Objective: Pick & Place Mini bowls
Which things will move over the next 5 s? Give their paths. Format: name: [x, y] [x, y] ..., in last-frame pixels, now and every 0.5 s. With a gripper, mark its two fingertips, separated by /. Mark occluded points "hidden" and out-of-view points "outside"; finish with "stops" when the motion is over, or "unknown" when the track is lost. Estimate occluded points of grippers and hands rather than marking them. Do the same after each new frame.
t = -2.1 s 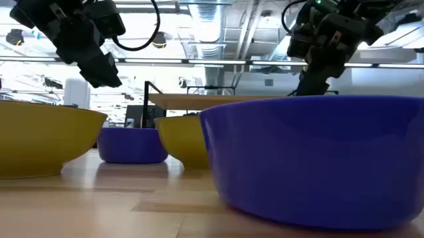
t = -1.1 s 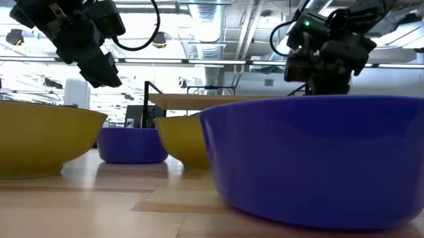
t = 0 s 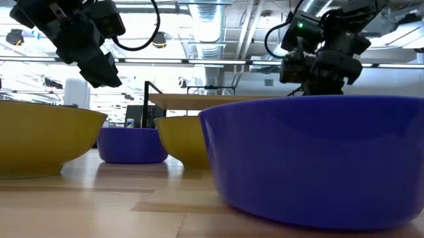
purple mini bowl: hidden hidden hidden hidden hidden hidden hidden [294, 92] [271, 58] [266, 65] [265, 87]
robot's left gripper: [117, 85]/[110, 75] [117, 85]/[110, 75] [117, 85]/[110, 75] [117, 85]/[110, 75] [117, 85]/[110, 75] [117, 85]/[110, 75] [117, 85]/[110, 75] [118, 84]/[111, 74] [118, 84]/[111, 73] [123, 82]/[117, 72] [124, 81]/[118, 71]
robot's right gripper: [305, 131]/[301, 135] [309, 144]/[305, 147] [305, 143]/[301, 145] [302, 136]/[298, 139] [303, 138]/[300, 140] [304, 140]/[303, 140] [301, 130]/[301, 130] [282, 89]/[282, 89] [268, 57]/[268, 57] [270, 63]/[270, 63] [270, 88]/[270, 88]

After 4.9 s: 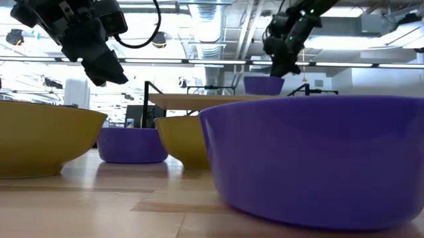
purple mini bowl: [132, 145] [132, 145] [132, 145] [132, 145] [132, 145] [132, 145] [132, 145] [132, 145] [131, 145] [129, 144] [127, 132]
robot's left gripper: [124, 81]/[118, 71] [125, 80]/[120, 70] [126, 80]/[120, 70] [127, 79]/[119, 71] [117, 99]/[112, 94] [120, 125]/[122, 121] [123, 131]/[126, 127] [123, 131]/[125, 127] [119, 140]/[122, 137] [121, 139]/[122, 137] [121, 137]/[121, 137]
robot's right gripper: [269, 84]/[269, 84] [275, 91]/[275, 91] [273, 89]/[275, 91] [271, 59]/[272, 61] [267, 40]/[268, 43] [262, 35]/[262, 39] stops

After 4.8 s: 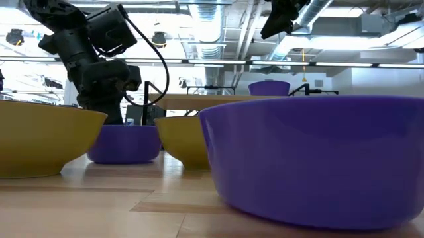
purple mini bowl: [124, 144] [131, 115] [144, 79] [164, 48] [189, 47] [202, 47] [202, 43] [202, 40] [204, 36] [208, 32] [215, 32]
robot's left gripper: [120, 138]/[120, 138] [129, 117]/[129, 117] [136, 90]/[136, 90] [157, 57]/[157, 57] [177, 56]/[177, 56] [189, 55]/[189, 55] [189, 53]/[189, 53] [188, 52]/[188, 52] [189, 50]/[190, 50] [198, 42]/[198, 41] [197, 43]/[200, 36]
robot's right gripper: [261, 35]/[262, 38] [261, 35]/[262, 38] [258, 30]/[258, 33] [254, 19]/[253, 23] [253, 1]/[249, 4] outside [237, 16]/[230, 14] [229, 25]/[221, 23] [235, 28]/[227, 26] [233, 26]/[233, 26] [237, 27]/[237, 27]

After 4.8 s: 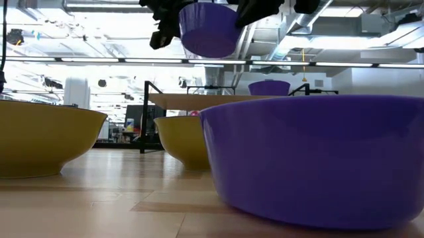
purple mini bowl: [211, 30] [221, 37] [232, 43] [247, 55] [264, 70] [270, 75] [269, 76] stops
robot's left gripper: [198, 42]/[199, 38] [195, 43]/[200, 32] [187, 24]/[192, 14] [185, 19]/[189, 8] stops
robot's right gripper: [236, 28]/[235, 28] [244, 28]/[244, 28] [255, 40]/[255, 40] [257, 49]/[257, 49] [271, 67]/[271, 67] [272, 71]/[272, 71] [271, 74]/[271, 74] [271, 74]/[271, 74] [272, 74]/[272, 74] [273, 73]/[271, 74] [267, 57]/[266, 56]

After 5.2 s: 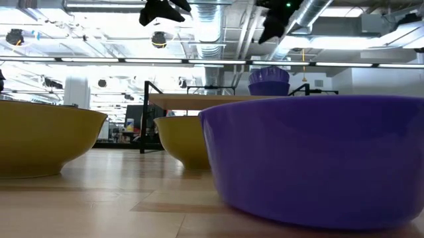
purple mini bowl: [269, 79] [269, 79] [269, 79] [269, 85] stops
robot's left gripper: [185, 20]/[189, 10] [185, 20]/[189, 10] [185, 20]/[189, 10] [185, 20]/[189, 10] [185, 20]/[189, 10] [185, 15]/[188, 4] [178, 4]/outside outside outside outside outside
robot's right gripper: [258, 44]/[259, 42] [255, 63]/[255, 63] [250, 66]/[250, 66] [252, 72]/[252, 72] [252, 69]/[252, 69] [260, 40]/[260, 40] [259, 10]/[259, 10] outside [285, 12]/[285, 12] [308, 40]/[308, 40] [307, 21]/[302, 35]

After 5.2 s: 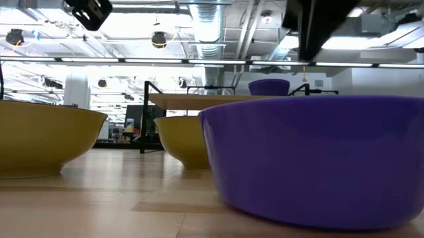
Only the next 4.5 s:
purple mini bowl: [318, 160] [318, 160] [318, 160] [318, 160] [318, 160] [318, 160] [318, 160] [337, 163] [331, 33] [284, 6]
robot's right gripper: [311, 55]/[304, 65] [282, 79]/[278, 87] [270, 100]/[268, 105] [269, 100]/[267, 105] [281, 114]/[278, 118] [285, 131]/[282, 134] [283, 133]/[283, 133] [294, 129]/[293, 129] [302, 56]/[302, 56] [286, 18]/[286, 18]

